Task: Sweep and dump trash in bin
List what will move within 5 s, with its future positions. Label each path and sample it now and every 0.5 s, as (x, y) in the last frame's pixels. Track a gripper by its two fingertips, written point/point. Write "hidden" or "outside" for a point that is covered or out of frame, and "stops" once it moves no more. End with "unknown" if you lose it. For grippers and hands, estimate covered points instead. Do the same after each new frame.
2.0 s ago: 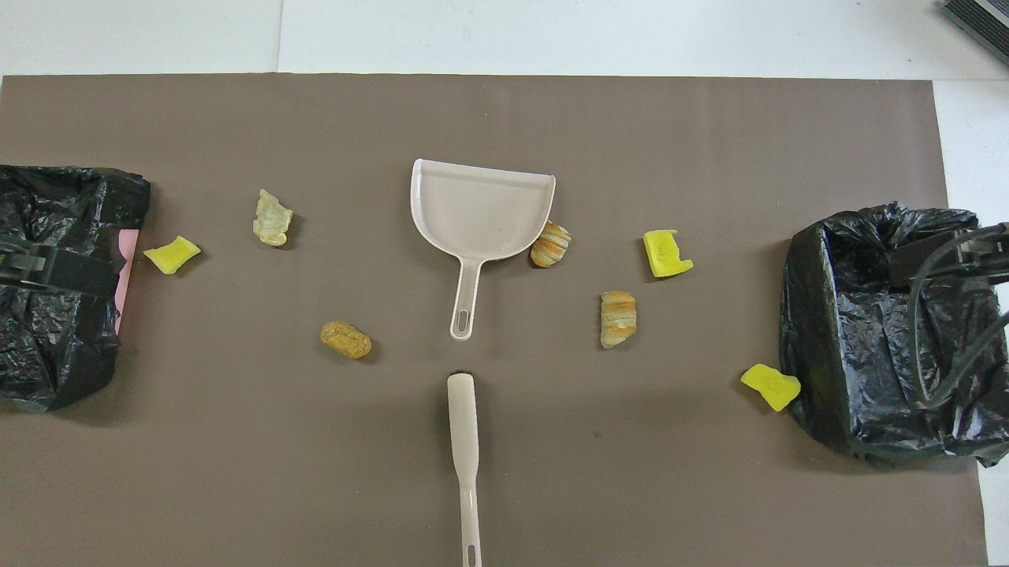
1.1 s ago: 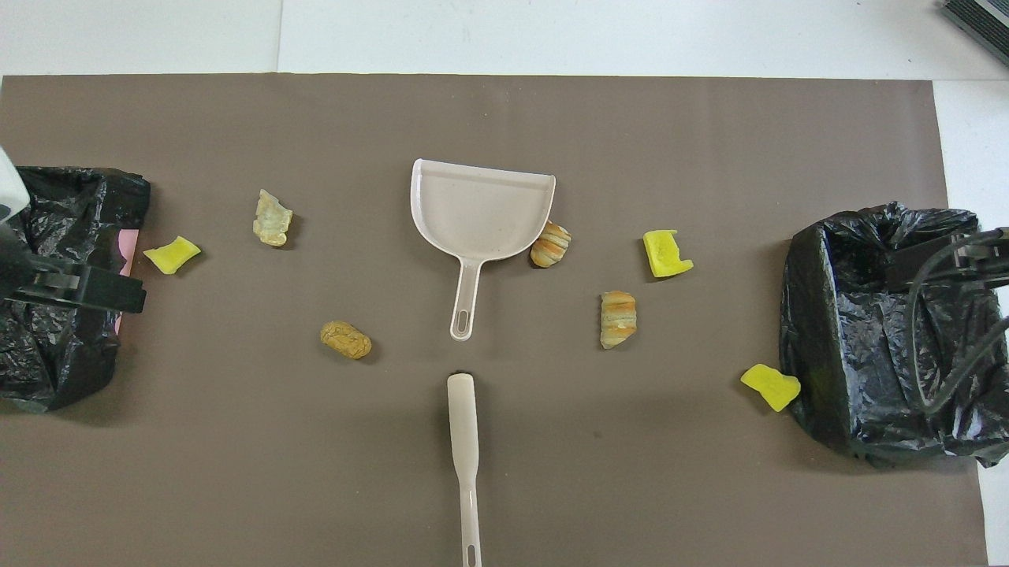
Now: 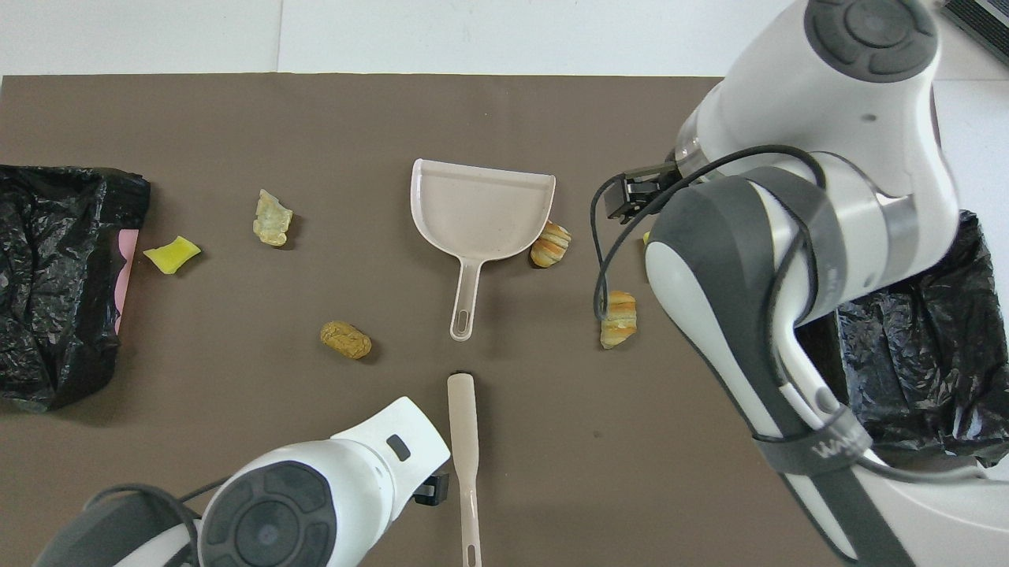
beige dustpan: (479, 222) (479, 222) (479, 222) (479, 222) (479, 222) (496, 212) (526, 195) (526, 225) (552, 287) (533, 321) (521, 339)
beige hand brush: (465, 463) (465, 463) (465, 463) (465, 463) (466, 463) (415, 440) (315, 392) (198, 302) (154, 270) (148, 280) (186, 275)
small yellow sponge wedge: (172, 254) (172, 254) (172, 254) (172, 254) (172, 254) (172, 254) (172, 254) (172, 254) hidden (175, 254) (210, 246)
robot's left gripper: (421, 474)/(345, 467) (483, 512)/(415, 505) (499, 532)/(437, 527) (490, 523)/(436, 520) (473, 522)/(456, 521) (440, 513)/(422, 513) (325, 455)/(306, 456) (209, 359)/(189, 361) (165, 325)/(145, 327) (152, 334)/(132, 335) (191, 328)/(172, 328)
robot's right gripper: (697, 204)/(624, 214) (598, 210)/(533, 210) (514, 245)/(456, 236) (495, 260)/(437, 251) (485, 276)/(456, 272) (490, 271)/(470, 269) (555, 247)/(534, 249) (597, 260)/(582, 275) (623, 276)/(621, 296) (596, 306)/(597, 327) (587, 323)/(587, 344)

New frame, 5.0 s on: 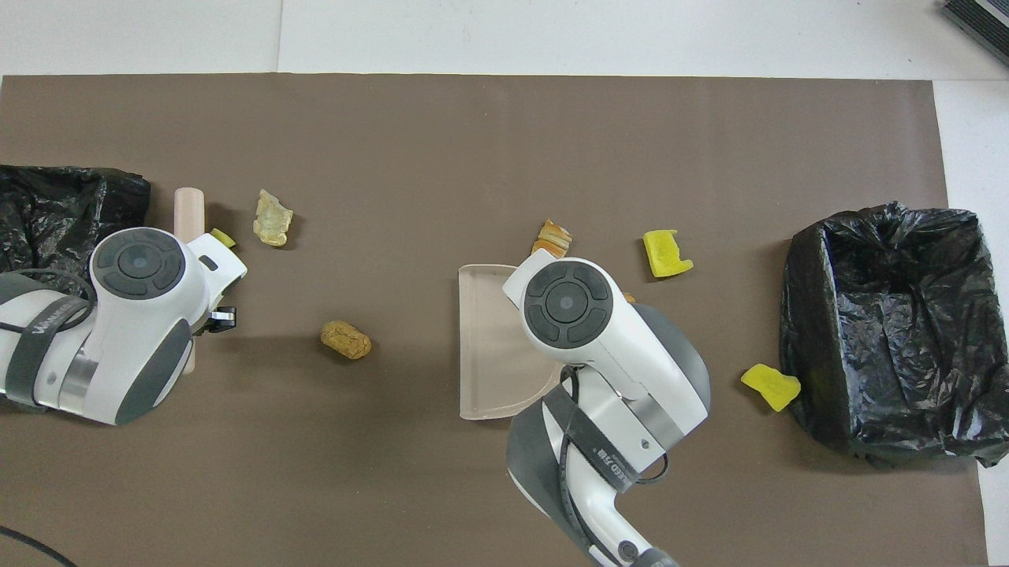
beige hand brush: (189, 274) (280, 286) (361, 320) (414, 363) (428, 377) (389, 376) (331, 360) (295, 354) (309, 354) (372, 360) (429, 380)
small yellow sponge wedge: (213, 246) (297, 257) (376, 290) (437, 336) (459, 358) (425, 343) (377, 318) (371, 304) (377, 300) (407, 298) (462, 308)
pale crumpled food scrap: (273, 219) (323, 230) (406, 262) (450, 289) (468, 302) (477, 318) (479, 307) stops
brown nugget: (345, 339) (345, 339) hidden (345, 339) (345, 339) (345, 339) (345, 339) (345, 339) (358, 339) (402, 348) (469, 361)
robot's left gripper: (195, 327)/(176, 328) (275, 339)/(257, 337) (360, 377)/(344, 372) (405, 429)/(390, 423) (426, 446)/(409, 440) (391, 434)/(373, 431) (342, 416)/(324, 417) (303, 405)/(286, 408) (319, 406)/(302, 409) (379, 410)/(363, 410) (447, 443)/(431, 441)

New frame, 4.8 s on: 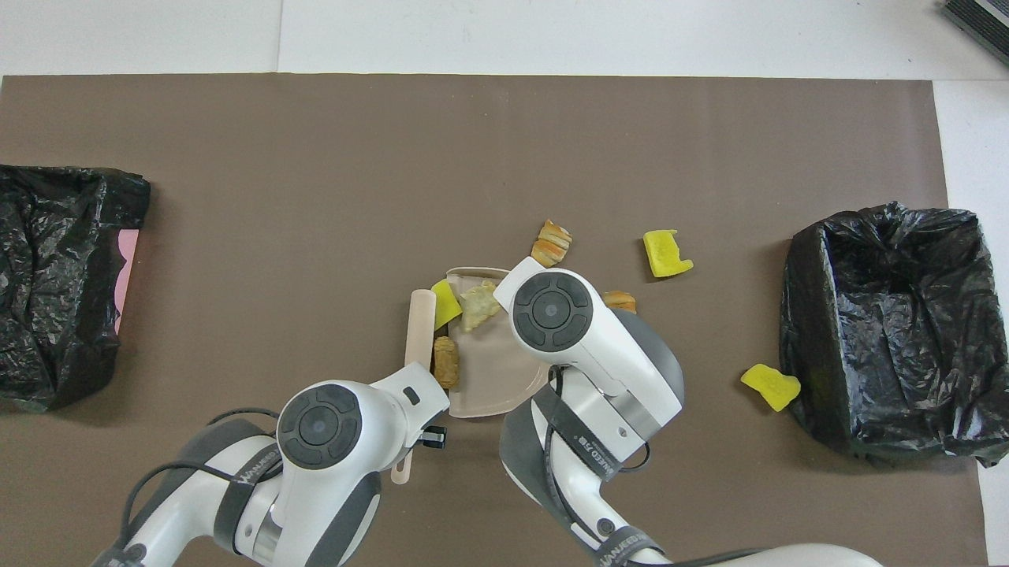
beige dustpan: (508, 340) (511, 335) (531, 318) (575, 292) (660, 266) (794, 268) (914, 283) (964, 306) (974, 323) (991, 331) (939, 317)
beige hand brush: (413, 376) (454, 387) (439, 392) (424, 404) (441, 443) (454, 468) (463, 482) stops
small yellow sponge wedge: (445, 304) (489, 314) (503, 311) (542, 288) (628, 263) (761, 262) (881, 275) (923, 297) (885, 294) (850, 282) (850, 282)
pale crumpled food scrap: (481, 304) hidden (538, 290) (575, 268) (665, 243) (799, 246) (920, 259) (963, 279) (917, 282) (873, 277) (873, 276)
brown nugget: (446, 362) (506, 360) (540, 340) (588, 314) (675, 293) (808, 295) (928, 307) (967, 325) (914, 343) (867, 362) (867, 362)
robot's left gripper: (417, 431)/(401, 429) (469, 445)/(452, 443) (443, 451)/(426, 451) (431, 452)/(413, 454) (456, 506)/(438, 507) (474, 539)/(457, 540) (476, 543)/(459, 543) (490, 544)/(444, 546) (489, 473)/(426, 472) (416, 333)/(348, 333) (250, 257)/(169, 248)
robot's right gripper: (573, 325)/(574, 345) (574, 323)/(575, 343) (597, 304)/(598, 324) (642, 274)/(644, 295) (743, 248)/(745, 270) (891, 242)/(892, 265) outside outside outside outside outside

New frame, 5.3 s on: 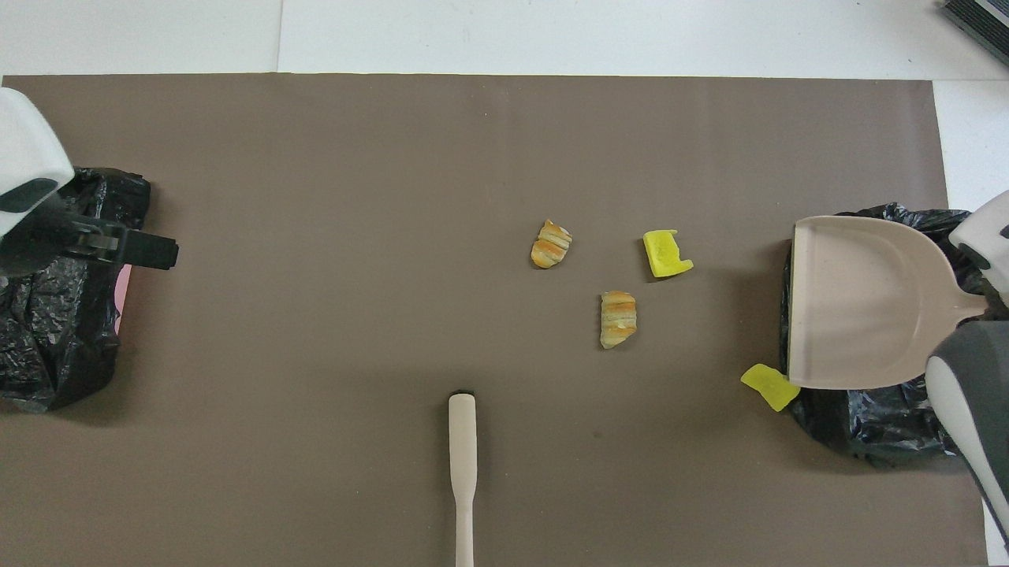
beige dustpan: (869, 302) (750, 288) (645, 277) (560, 260) (504, 260) (471, 266) (467, 260) stops
robot's left gripper: (166, 252)/(77, 237) (125, 250)/(32, 233) (126, 259)/(33, 242) (125, 264)/(32, 247) (119, 263)/(26, 247) (117, 263)/(24, 247) (123, 263)/(30, 247) (142, 253)/(50, 236) (281, 244)/(203, 230) (408, 270)/(340, 262) (469, 311)/(407, 305)
robot's right gripper: (985, 291)/(985, 315) (842, 293)/(837, 315) (721, 306)/(710, 324) (609, 303)/(592, 315) (521, 320)/(501, 322) (474, 317)/(455, 317) (486, 307)/(437, 306) (492, 372)/(429, 374) (494, 456)/(432, 462) (502, 523)/(445, 527) (484, 530)/(465, 531)

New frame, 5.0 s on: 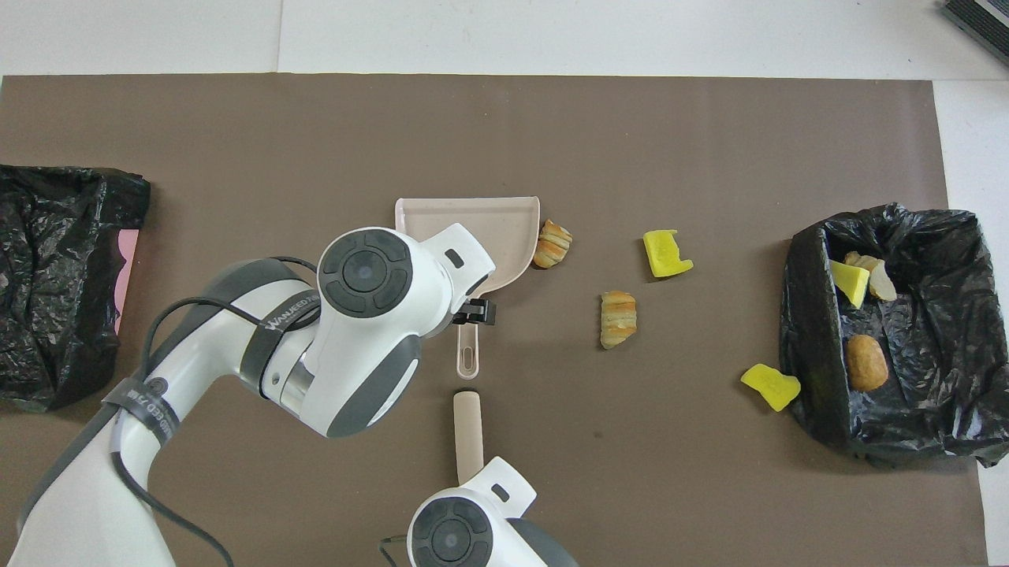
beige dustpan: (467, 258) (467, 258) (467, 258) (466, 251) (446, 234) (431, 237) (424, 248) (430, 262) (444, 278) (450, 290) (448, 294)
beige hand brush: (470, 480) (514, 458) (588, 439) hidden hidden (774, 427) (726, 373) (719, 331) (733, 328) (688, 330) (616, 326)
striped croissant piece: (618, 318) (618, 318) (618, 318) (618, 318) (618, 318) (618, 318) (618, 318) (618, 318) (618, 318) (608, 317) (563, 309)
L-shaped yellow sponge piece: (665, 254) (665, 254) (665, 254) (665, 254) (665, 254) (665, 254) (665, 254) (665, 254) (665, 254) (645, 243) (597, 233)
curved yellow sponge piece: (771, 386) (771, 386) (771, 386) (771, 386) (771, 386) (750, 372) (696, 337) (669, 322) (674, 329) (652, 331) (585, 333)
robot's left gripper: (472, 312)/(410, 307) (486, 323)/(427, 318) (481, 329)/(437, 325) (469, 326)/(449, 324) (425, 309)/(405, 304) (376, 302)/(361, 289) (346, 295)/(336, 279) (342, 297)/(337, 279) (360, 305)/(356, 286) (367, 318)/(363, 299) (362, 320)/(359, 302)
robot's right gripper: (483, 529)/(466, 530) (521, 512)/(504, 511) (599, 493)/(580, 490) (684, 475)/(665, 469) (782, 474)/(763, 466) (786, 488)/(767, 481) (714, 423)/(696, 419) (714, 372)/(696, 369) (761, 375)/(744, 374) (688, 375)/(672, 376) (629, 362)/(613, 362)

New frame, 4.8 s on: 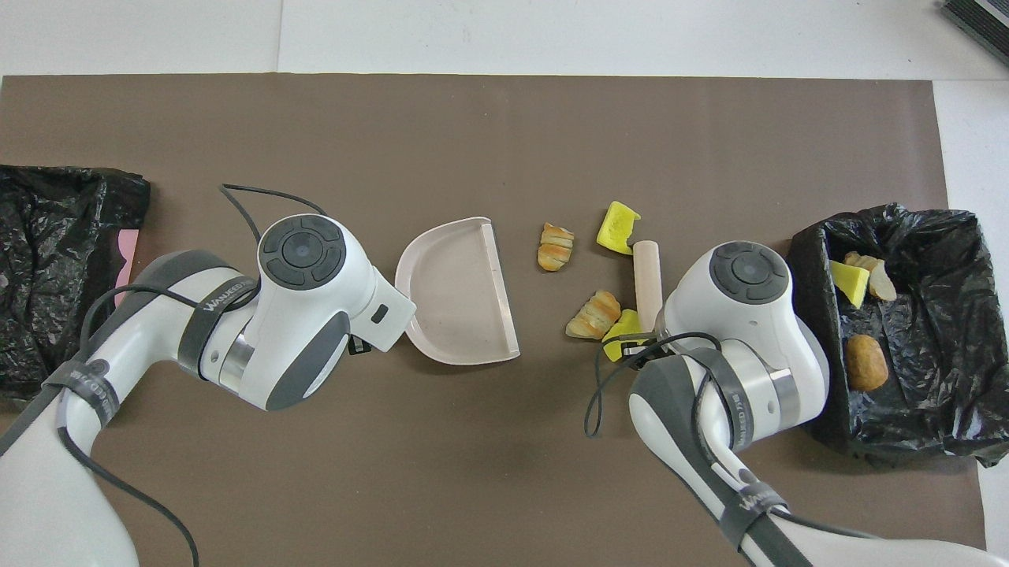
beige dustpan: (448, 294) (448, 294) (448, 294) (448, 294) (448, 294) (448, 294) (447, 294) (437, 286) (372, 268) (234, 256) (64, 251)
beige hand brush: (653, 326) (558, 326) (512, 329) (575, 290) (594, 294) (520, 328) (520, 327) (564, 323) hidden (474, 414) (469, 421)
small striped bread piece: (555, 247) (516, 250) (472, 244) (465, 243) (463, 244) (449, 259) (439, 263) (432, 258) (366, 235) (227, 223) (35, 216)
striped croissant piece: (594, 317) (514, 296) (468, 304) (459, 306) (459, 306) (458, 307) (442, 314) (435, 308) (366, 289) (228, 282) (49, 282)
L-shaped yellow sponge piece: (618, 228) (564, 240) (525, 252) (519, 254) (514, 256) (479, 278) (471, 285) (465, 281) (400, 262) (265, 249) (84, 242)
curved yellow sponge piece: (624, 334) (523, 332) (471, 336) (465, 340) (465, 340) (465, 340) (464, 340) (457, 335) (389, 318) (256, 311) (84, 309)
robot's left gripper: (363, 320)/(359, 301) (362, 320)/(359, 302) (362, 320)/(359, 302) (362, 320)/(358, 302) (362, 320)/(358, 302) (362, 320)/(358, 301) (362, 320)/(358, 301) (355, 316)/(351, 297) (282, 291)/(279, 271) (118, 290)/(113, 269) outside
robot's right gripper: (662, 366)/(646, 366) (574, 367)/(559, 368) (523, 378)/(507, 381) (585, 337)/(568, 339) (612, 336)/(597, 339) (545, 368)/(530, 372) (540, 368)/(524, 371) (578, 363)/(563, 365) (559, 408)/(541, 409) (484, 465)/(467, 466) (488, 462)/(455, 465)

